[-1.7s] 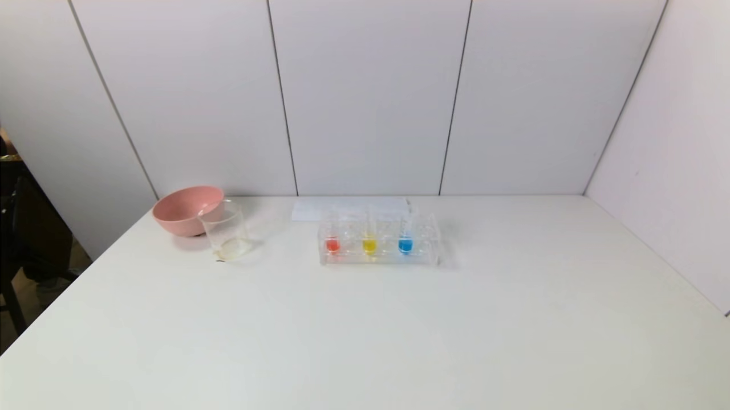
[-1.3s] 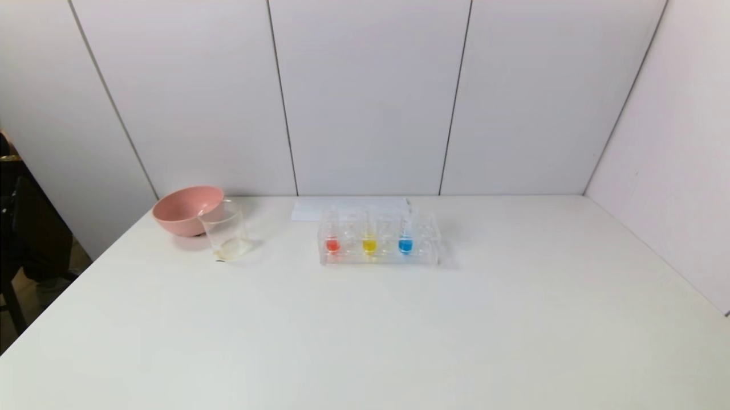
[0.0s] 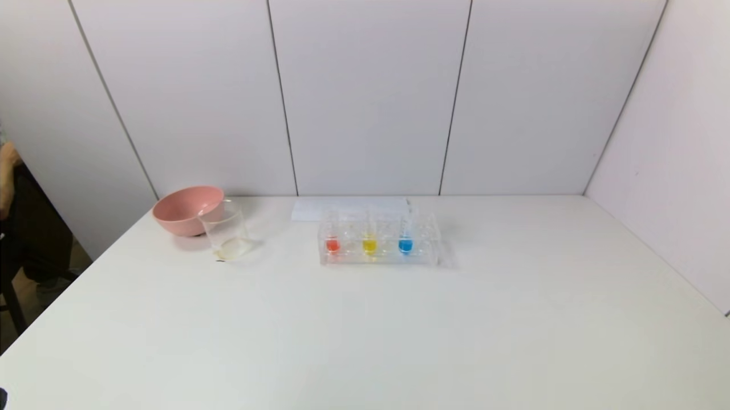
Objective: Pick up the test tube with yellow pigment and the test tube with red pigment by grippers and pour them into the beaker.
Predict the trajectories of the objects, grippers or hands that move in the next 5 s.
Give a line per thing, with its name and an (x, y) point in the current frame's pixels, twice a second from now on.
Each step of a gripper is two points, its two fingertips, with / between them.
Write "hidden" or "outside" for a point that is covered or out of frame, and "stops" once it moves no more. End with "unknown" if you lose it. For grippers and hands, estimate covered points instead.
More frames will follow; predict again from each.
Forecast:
robot's left gripper: outside outside/(42, 275) (79, 209)/(147, 216) (164, 203)/(223, 212) (223, 205)/(277, 214) (259, 214)/(309, 223) (279, 219)/(327, 229) (295, 215)/(341, 224) (302, 214)/(347, 221) stops

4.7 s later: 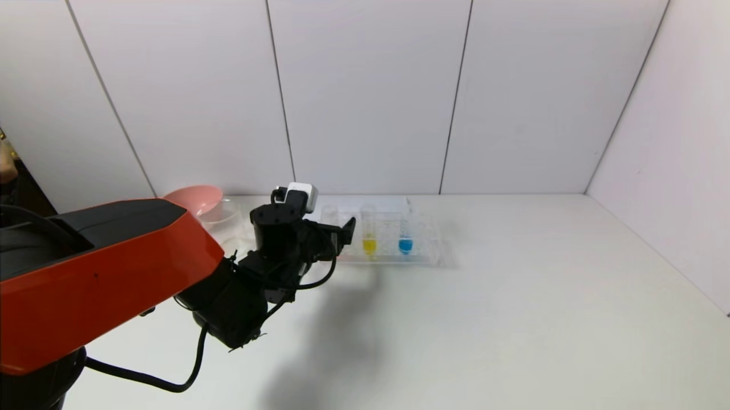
test tube with red pigment: (332, 232) (332, 232) (332, 232) (331, 232) (330, 230) (329, 217) (322, 201) (302, 185) (278, 171) (227, 167) (183, 165)
robot's left gripper: (307, 215)/(351, 221) (307, 217)/(351, 223) (314, 218)/(345, 222) (326, 220)/(336, 222) (326, 218)/(336, 219) (326, 204)/(337, 205) (325, 182)/(336, 184) (311, 168)/(323, 170) (271, 159)/(284, 160) (219, 154)/(233, 155) (170, 153)/(184, 153)

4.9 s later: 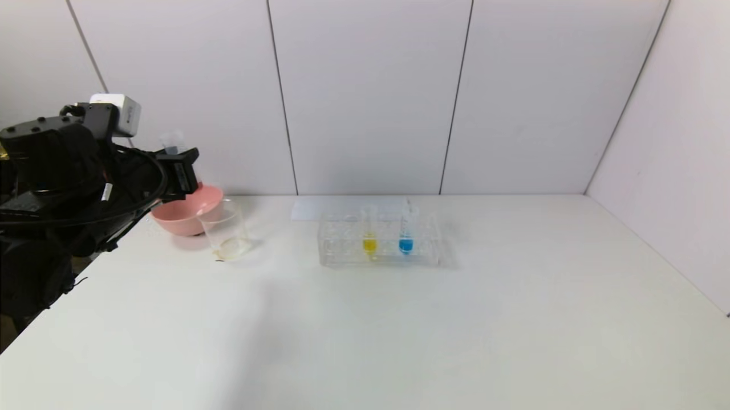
test tube with red pigment: (185, 164) (169, 174) (153, 184) (150, 195) (161, 195) (163, 203) stops
robot's left gripper: (176, 153)/(190, 153) (140, 157)/(153, 157) (143, 171)/(156, 171) (148, 185)/(159, 186) (162, 182)/(172, 185) (166, 190)/(176, 194) (166, 194)/(175, 199) (168, 196)/(175, 203) (170, 198)/(176, 206) stops

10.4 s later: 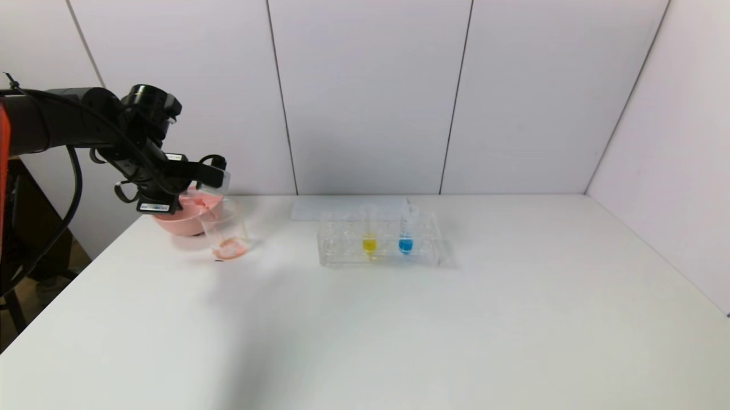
test tube with red pigment: (180, 196) (182, 195) (184, 194) (186, 194) (186, 194) (185, 191) (181, 180) (176, 165) (170, 150) (167, 137) (173, 147)
robot's left gripper: (182, 195)/(180, 205) (182, 195)/(179, 206) (183, 193)/(180, 204) (184, 192)/(180, 203) (184, 192)/(180, 202) (185, 191)/(181, 202) (177, 177)/(175, 188) (178, 151)/(182, 162) (174, 140)/(182, 148) (167, 123)/(177, 125) (170, 140)/(180, 138)

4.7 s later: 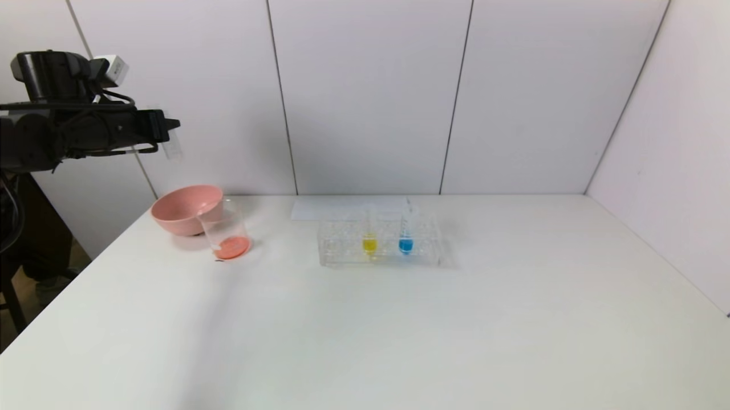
test tube with red pigment: (165, 132) (178, 160) (173, 178) (172, 186) (177, 197) (186, 209) stops
robot's left gripper: (164, 124)/(175, 124) (175, 152)/(184, 150) (170, 169)/(179, 167) (169, 179)/(178, 178) (162, 181)/(178, 177) (149, 182)/(186, 174) (141, 167)/(181, 159) (144, 148)/(187, 141) (126, 136)/(178, 135) (127, 153)/(185, 167) (147, 177)/(202, 195)

